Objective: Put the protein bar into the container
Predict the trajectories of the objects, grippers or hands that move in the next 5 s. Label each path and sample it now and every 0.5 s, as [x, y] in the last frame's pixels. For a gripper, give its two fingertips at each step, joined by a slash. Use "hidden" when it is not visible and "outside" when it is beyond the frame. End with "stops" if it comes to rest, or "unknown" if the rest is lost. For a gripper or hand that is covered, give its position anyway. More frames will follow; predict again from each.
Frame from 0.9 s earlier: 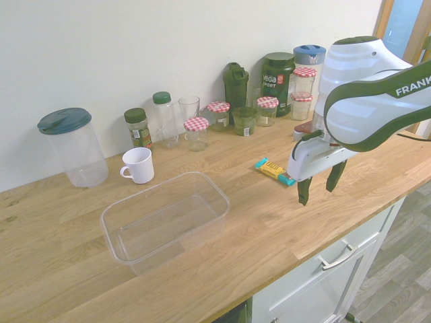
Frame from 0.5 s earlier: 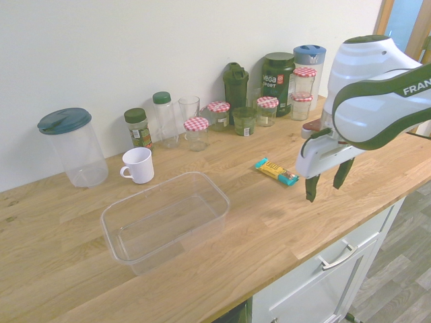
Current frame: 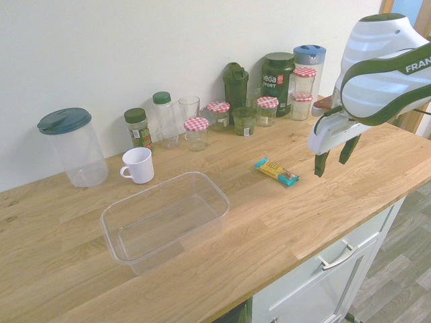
yellow and teal protein bar: [277, 172] [277, 172] [277, 172] [277, 172] [277, 172] [277, 172] [279, 170] [268, 169] [255, 168] [240, 169] [213, 179]
Franka robot gripper: [319, 176]/[342, 163] [294, 180]/[316, 166] [280, 183]/[302, 169] [275, 183]/[296, 169] [274, 182]/[294, 168] [275, 181]/[292, 168] [280, 178]/[290, 169] [268, 177]/[278, 167] [253, 177]/[264, 164] [238, 179]/[249, 165] [211, 191]/[222, 176]

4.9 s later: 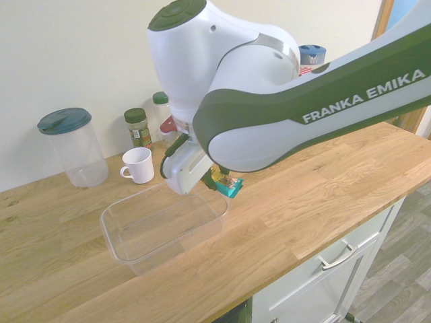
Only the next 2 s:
yellow and teal protein bar: [215, 178] [197, 190] [190, 194] [187, 205] [184, 216]
Franka robot gripper: [213, 189]/[225, 174] [194, 203]/[206, 187] [186, 207]/[197, 192] [181, 210]/[195, 193] [177, 213]/[193, 195]

